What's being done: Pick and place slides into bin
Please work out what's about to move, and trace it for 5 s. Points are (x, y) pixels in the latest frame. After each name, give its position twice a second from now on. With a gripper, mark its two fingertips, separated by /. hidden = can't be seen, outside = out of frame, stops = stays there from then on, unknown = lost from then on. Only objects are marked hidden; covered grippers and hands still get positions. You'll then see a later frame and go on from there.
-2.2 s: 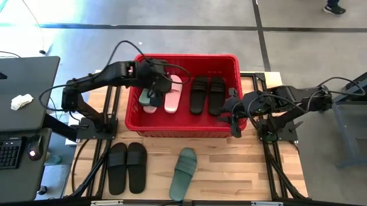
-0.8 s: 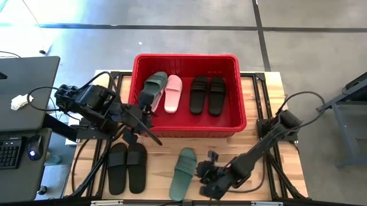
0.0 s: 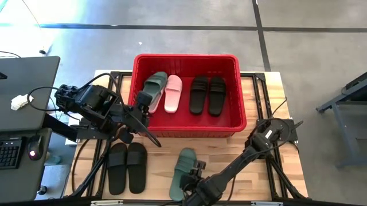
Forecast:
green slide sandal: (183, 174) (183, 174) (183, 174) (188, 170) (191, 166) (192, 165) (190, 165) (184, 172) (172, 186) (178, 165) (184, 118)
robot's left gripper: (152, 117)/(148, 125) (152, 117)/(148, 125) (152, 117)/(148, 125) (152, 117)/(148, 125) (152, 117)/(148, 125) (152, 117)/(148, 124) (152, 117)/(148, 124) (152, 117)/(148, 124) (152, 116)/(148, 123) (153, 105)/(150, 113) (153, 90)/(151, 98)
robot's right gripper: (186, 179)/(188, 174) (187, 174)/(188, 169) (187, 175)/(188, 171) (192, 169)/(194, 165) (197, 164)/(198, 160) (196, 159)/(197, 157) (195, 159)/(195, 159) (187, 162)/(187, 162) (171, 173)/(171, 173) (174, 159)/(174, 159) (190, 95)/(190, 95)

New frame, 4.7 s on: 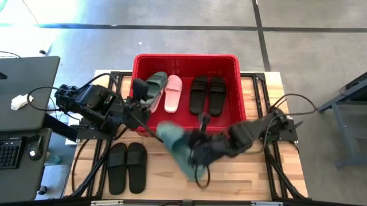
green slide sandal: (181, 151) (186, 96) (183, 93) (179, 91) (175, 88) (174, 85) (173, 86) stops
robot's left gripper: (153, 98)/(151, 105) (157, 89)/(156, 97) (167, 84)/(165, 92) (161, 75)/(160, 83) (157, 73)/(157, 81) (158, 74)/(159, 82) (159, 73)/(160, 80) (160, 73)/(160, 81) (160, 74)/(160, 81) (159, 75)/(159, 82) (160, 78)/(160, 85)
robot's right gripper: (182, 135)/(182, 135) (189, 84)/(189, 84) (181, 77)/(181, 77) (178, 76)/(178, 76) (176, 79)/(176, 79) (175, 78)/(175, 78) (175, 78)/(175, 78) (174, 80)/(175, 78) (173, 80)/(175, 76) stops

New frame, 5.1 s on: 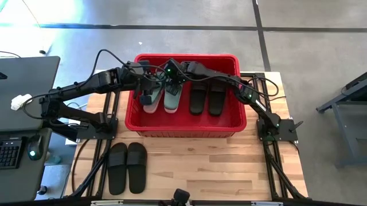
robot's left gripper: (160, 78)/(160, 85) (159, 78)/(160, 85) (159, 78)/(160, 85) (159, 78)/(160, 85) (159, 78)/(160, 85) (156, 83)/(156, 90) (155, 87)/(154, 94) (152, 92)/(150, 99) (152, 97)/(150, 104) (156, 100)/(154, 106) (157, 101)/(155, 107)
robot's right gripper: (171, 82)/(174, 78) (171, 84)/(173, 79) (171, 85)/(174, 77) (171, 85)/(174, 78) (172, 86)/(175, 79) (172, 89)/(175, 81) (177, 89)/(180, 81) (185, 83)/(188, 74) (188, 78)/(191, 71) (189, 78)/(189, 77) (189, 78)/(189, 78)

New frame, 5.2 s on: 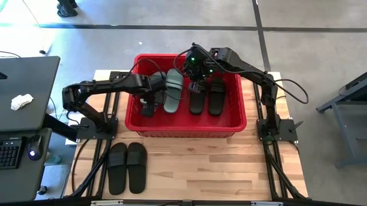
robot's left gripper: (158, 101)/(156, 107) (160, 91)/(159, 97) (155, 93)/(153, 100) (145, 121)/(140, 128) (128, 142)/(124, 150) (115, 153)/(113, 161) (116, 166)/(116, 173) (111, 163)/(112, 170) (110, 154)/(112, 161) (113, 151)/(114, 156) (113, 157)/(113, 157)
robot's right gripper: (189, 78)/(189, 78) (190, 79)/(190, 79) (194, 83)/(194, 83) (194, 103)/(194, 103) (191, 116)/(191, 116) (185, 116)/(185, 116) (191, 119)/(191, 119) (192, 117)/(192, 117) (191, 115)/(191, 115) (189, 113)/(189, 113) (189, 113)/(189, 113)

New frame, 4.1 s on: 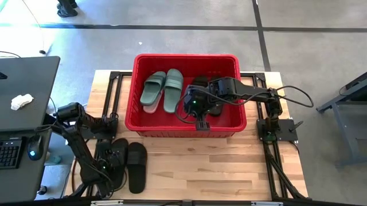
black slide sandal: (118, 164) (116, 170) (114, 176) (116, 177) (132, 161) (148, 146) (170, 117) (192, 84) (198, 81) (200, 85) (199, 87)
robot's left gripper: (110, 153)/(112, 159) (113, 152)/(114, 155) (113, 159)/(113, 159) (113, 170)/(113, 170) (119, 187)/(119, 187) (141, 162)/(141, 162) (170, 98)/(170, 98) (190, 71)/(190, 72) (195, 69)/(195, 69) (198, 73)/(198, 73) (198, 77)/(198, 77)
robot's right gripper: (191, 115)/(191, 115) (189, 113)/(189, 113) (189, 113)/(189, 113) (189, 113)/(189, 113) (191, 114)/(191, 114) (196, 110)/(196, 110) (210, 100)/(210, 100) (217, 91)/(217, 91) (227, 80)/(227, 80) (225, 92)/(225, 92) (228, 98)/(228, 98)

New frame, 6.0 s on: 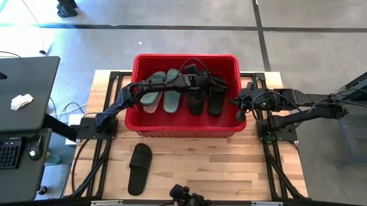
robot's left gripper: (197, 74)/(199, 79) (198, 75)/(201, 84) (199, 75)/(202, 86) (190, 85)/(190, 97) (177, 117)/(173, 127) (141, 156)/(134, 166) (127, 168)/(123, 177) (132, 167)/(131, 174) (133, 164)/(132, 171) (137, 162)/(136, 168) (138, 159)/(137, 164)

